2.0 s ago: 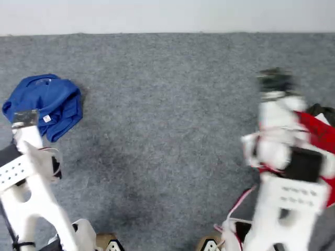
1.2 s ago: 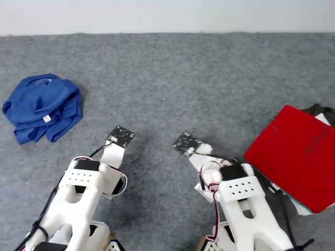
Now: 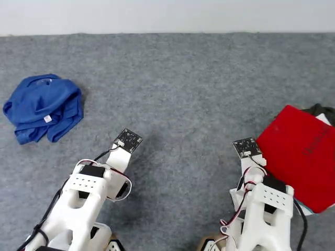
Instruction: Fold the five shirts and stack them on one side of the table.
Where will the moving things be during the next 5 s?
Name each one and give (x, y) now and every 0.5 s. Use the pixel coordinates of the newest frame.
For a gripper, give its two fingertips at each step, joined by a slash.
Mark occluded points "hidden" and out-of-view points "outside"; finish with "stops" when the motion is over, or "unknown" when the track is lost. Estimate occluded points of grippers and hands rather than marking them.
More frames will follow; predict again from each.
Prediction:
left gripper: (110, 191)/(116, 193) (110, 191)/(116, 193) (110, 191)/(117, 194) (110, 191)/(118, 195) (110, 191)/(118, 195) (110, 191)/(118, 195) (110, 191)/(118, 195) (110, 191)/(118, 195) (110, 191)/(118, 195) (110, 191)/(118, 195) (108, 183)/(116, 186)

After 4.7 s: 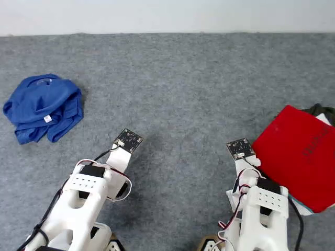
blue shirt: (44, 108) (44, 108) (44, 108) (44, 108) (44, 108) (44, 108) (51, 103) (110, 95) (219, 102) (195, 113) (217, 117)
left gripper: (110, 191)/(118, 195) (107, 178)/(115, 181) (70, 161)/(79, 161) (2, 140)/(12, 135) (14, 129)/(22, 125) (25, 118)/(32, 114) (73, 92)/(78, 91) (135, 74)/(139, 76) (191, 46)/(195, 49) (202, 63)/(206, 66) (224, 70)/(228, 74)

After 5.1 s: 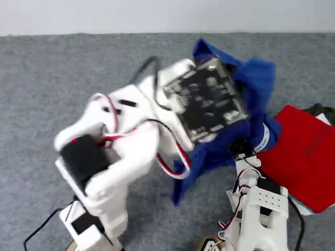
blue shirt: (224, 118) (181, 158) (175, 156) (172, 156) (171, 156) (171, 156) (171, 155) (171, 152) (172, 145) (173, 151) (171, 155)
left gripper: (229, 71)/(233, 75) (165, 131)/(169, 134) (119, 145)/(122, 147) (110, 152)/(114, 153) (110, 153)/(114, 154) (110, 153)/(114, 154) (110, 152)/(114, 154) (110, 152)/(114, 154) (110, 152)/(114, 154) (110, 152)/(114, 154) (107, 145)/(110, 147)
right gripper: (244, 194)/(239, 196) (244, 194)/(239, 196) (244, 188)/(239, 190) (198, 180)/(191, 188) (175, 181)/(168, 191) (160, 184)/(154, 196) (153, 187)/(148, 197) (162, 177)/(159, 182) (183, 147)/(181, 151) (213, 137)/(208, 140) (233, 133)/(227, 137)

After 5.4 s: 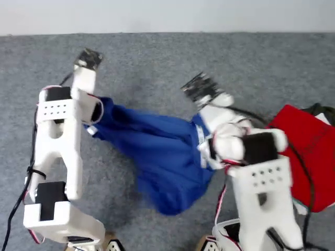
blue shirt: (163, 151) (161, 155) (162, 155) (162, 155) (162, 152) (162, 149) (166, 146) (166, 144) (163, 143) (163, 143) (166, 143)
left gripper: (92, 118)/(96, 119) (95, 133)/(99, 134) (97, 142)/(100, 143) (98, 144)/(102, 145) (97, 144)/(101, 145) (95, 143)/(99, 144) (95, 144)/(99, 145) (94, 137)/(100, 139) (90, 127)/(104, 132) (93, 138)/(115, 146) (97, 141)/(111, 146)
right gripper: (218, 153)/(212, 157) (177, 192)/(171, 201) (153, 209)/(148, 224) (149, 210)/(146, 218) (153, 202)/(151, 207) (176, 179)/(173, 183) (200, 156)/(197, 160) (215, 144)/(211, 147) (214, 148)/(211, 151) (214, 147)/(210, 151) (219, 144)/(213, 148)

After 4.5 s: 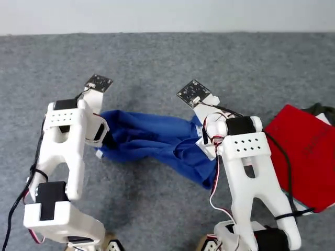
blue shirt: (163, 143) (166, 143) (169, 143) (170, 143) (170, 143) (170, 143) (169, 143) (169, 143) (170, 142) (172, 138) (176, 136)
left gripper: (93, 138)/(115, 146) (97, 141)/(111, 146) (99, 146)/(116, 152) (103, 148)/(124, 156) (106, 148)/(127, 155) (106, 148)/(127, 155) (106, 148)/(127, 156) (106, 149)/(128, 156) (106, 149)/(128, 156) (106, 149)/(128, 156) (102, 150)/(125, 158)
right gripper: (214, 147)/(210, 151) (219, 144)/(213, 148) (233, 137)/(223, 141) (236, 134)/(224, 138) (223, 133)/(211, 138) (215, 132)/(203, 136) (209, 134)/(197, 140) (207, 138)/(199, 142) (212, 137)/(207, 140) (219, 130)/(215, 133) (224, 123)/(220, 126)

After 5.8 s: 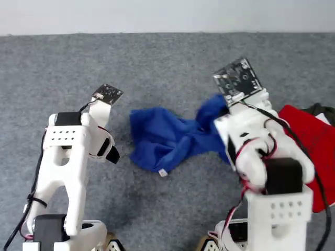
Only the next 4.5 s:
blue shirt: (185, 135) (192, 118) (193, 124) (193, 124) (193, 125) (191, 129) (187, 129) (181, 123) (180, 132) (183, 151)
left gripper: (93, 155)/(116, 162) (94, 162)/(117, 169) (94, 163)/(116, 172) (117, 154)/(137, 165) (123, 152)/(141, 162) (130, 157)/(142, 165) (124, 148)/(130, 151) (98, 121)/(102, 123) (68, 105)/(72, 107) (47, 105)/(52, 108)
right gripper: (229, 112)/(225, 116) (225, 85)/(220, 89) (222, 88)/(218, 92) (222, 88)/(217, 92) (221, 88)/(217, 92) (220, 93)/(215, 96) (227, 98)/(222, 101) (250, 92)/(244, 95) (284, 110)/(278, 111) (315, 141)/(308, 142)

